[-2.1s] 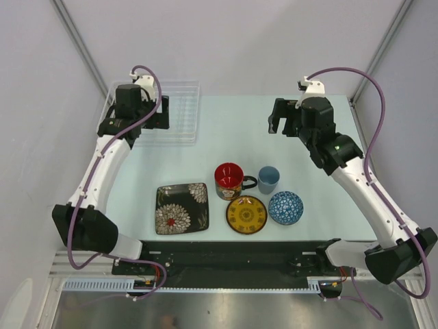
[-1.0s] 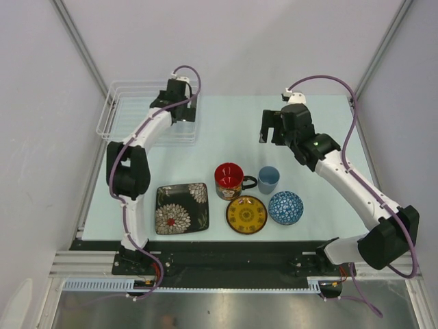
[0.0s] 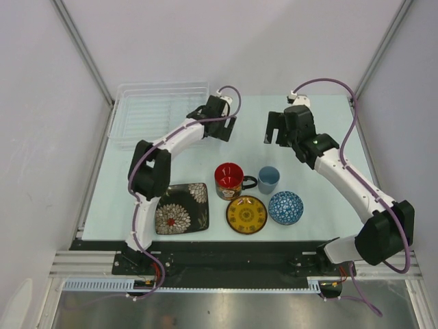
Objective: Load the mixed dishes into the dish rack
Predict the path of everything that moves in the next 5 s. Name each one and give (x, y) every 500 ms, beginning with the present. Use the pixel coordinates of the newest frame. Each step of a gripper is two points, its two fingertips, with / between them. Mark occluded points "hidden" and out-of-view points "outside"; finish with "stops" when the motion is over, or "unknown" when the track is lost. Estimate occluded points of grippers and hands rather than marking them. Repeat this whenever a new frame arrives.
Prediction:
clear wire dish rack: (160, 114) (180, 117) (183, 118) (183, 118) (185, 118) (195, 120) (213, 122) (226, 125) (228, 128) stops
robot's left gripper: (208, 130)/(226, 136) (233, 117)/(252, 126) (156, 102)/(178, 101) (129, 129)/(151, 124) (119, 136)/(140, 131) (128, 140)/(148, 138) (154, 137)/(174, 138) (159, 137)/(178, 139) (160, 143)/(179, 146) (160, 135)/(179, 137) (154, 120)/(176, 123)
robot's right gripper: (268, 134)/(292, 136) (274, 137)/(298, 141) (257, 131)/(279, 134) (224, 122)/(243, 124) (226, 130)/(245, 131) (243, 133)/(260, 135) (270, 139)/(288, 143) (277, 146)/(296, 150) (279, 143)/(299, 148) (278, 143)/(298, 148) (275, 128)/(298, 133)

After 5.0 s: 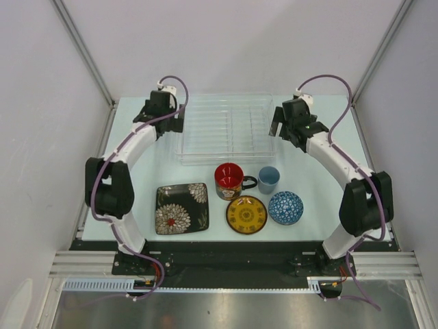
black square floral plate: (182, 208) (182, 208) (182, 208) (182, 208) (182, 208) (180, 208) (179, 207) (179, 205) (169, 199) (169, 200) (173, 201)
robot's left gripper: (155, 122)/(177, 125) (137, 127)/(162, 135) (145, 179)/(164, 195) (148, 184)/(161, 204) (137, 186)/(147, 208) (145, 197)/(150, 219) (144, 193)/(151, 214) (144, 193)/(151, 214) (145, 192)/(153, 212) (145, 192)/(155, 211) (145, 190)/(156, 209)
robot's right gripper: (275, 130)/(298, 135) (235, 131)/(249, 128) (199, 204)/(219, 193) (197, 220)/(215, 210) (195, 221)/(211, 213) (188, 219)/(204, 211) (187, 216)/(203, 209) (186, 211)/(202, 204) (167, 197)/(180, 191) (169, 204)/(178, 200) (175, 205)/(182, 202)

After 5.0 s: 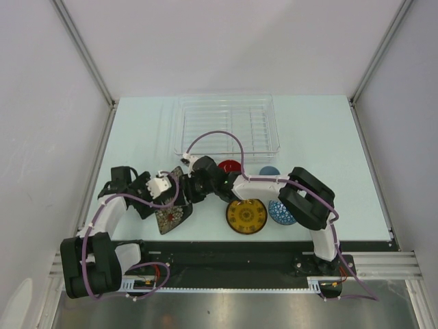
black square floral plate: (172, 201) (181, 204) (195, 179) (207, 136) (252, 109) (259, 123) stops
robot's left gripper: (145, 191)/(155, 210) (138, 163)/(154, 180) (138, 165)/(156, 178) (141, 167)/(159, 177) (144, 170)/(160, 178) (146, 170)/(162, 177) (156, 153)/(170, 161) (200, 111)/(212, 117) (226, 125)/(238, 122) (231, 117)/(242, 114) (236, 119)/(247, 116)
robot's right gripper: (175, 205)/(181, 202) (185, 197)/(191, 192) (192, 174)/(197, 167) (206, 109)/(211, 99) (241, 96)/(243, 87) (246, 69)/(246, 69) (275, 74)/(292, 71) (259, 99)/(280, 99) (273, 96)/(295, 97) (275, 104)/(295, 107) (276, 108)/(295, 114)

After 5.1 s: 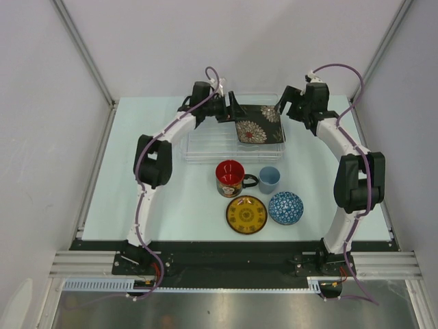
clear wire dish rack: (233, 128) (233, 129) (231, 129) (223, 129) (219, 128) (218, 127) (218, 127) (218, 127) (218, 127) (217, 127) (212, 125)
black square floral plate: (259, 124) (261, 129) (258, 131) (244, 120) (236, 112) (222, 95) (222, 81) (220, 88) (225, 95) (227, 89) (225, 93)
robot's left gripper: (238, 119)/(248, 116) (247, 120)/(247, 120) (244, 120)/(244, 120) (230, 103)/(230, 103) (225, 95)/(225, 95) (209, 80)/(209, 80) (213, 63)/(213, 63) (215, 75)/(215, 75) (222, 82)/(222, 82) (225, 81)/(225, 81) (226, 87)/(226, 87)
robot's right gripper: (276, 108)/(294, 114) (271, 115)/(289, 121) (271, 115)/(289, 122) (271, 116)/(288, 123) (270, 117)/(287, 124) (264, 118)/(281, 125) (262, 123)/(278, 132) (279, 93)/(295, 106) (281, 116)/(298, 127) (270, 108)/(285, 120) (262, 109)/(276, 121)

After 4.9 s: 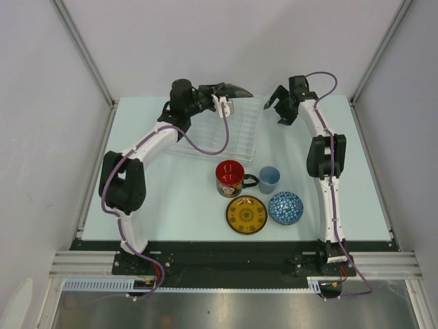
black square floral plate: (225, 91) (223, 97) (222, 103) (221, 108) (220, 109) (220, 110) (220, 110) (223, 110) (229, 112) (230, 116) (231, 121)
robot's left gripper: (225, 85)/(225, 85) (226, 92)/(226, 92) (226, 98)/(226, 98) (227, 101)/(227, 101) (229, 93)/(228, 106) (229, 92)/(228, 111) (225, 103)/(225, 106) (227, 104)/(227, 104) (235, 105)/(235, 105) (239, 98)/(238, 117) (231, 103)/(230, 123)

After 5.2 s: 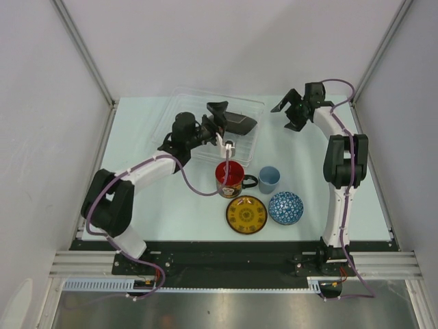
robot's left gripper: (228, 104)/(227, 123) (229, 101)/(228, 121) (185, 82)/(202, 105) (156, 130)/(177, 143) (142, 126)/(163, 132) (147, 128)/(166, 132) (152, 137)/(169, 140) (151, 141)/(168, 145) (152, 143)/(169, 147) stops
robot's right gripper: (273, 112)/(285, 126) (273, 112)/(286, 125) (264, 112)/(285, 119) (262, 170)/(287, 172) (284, 189)/(309, 196) (289, 193)/(313, 203) (287, 202)/(309, 212) (292, 213)/(312, 222) (299, 214)/(315, 221) (295, 209)/(308, 214) (297, 210)/(302, 212)

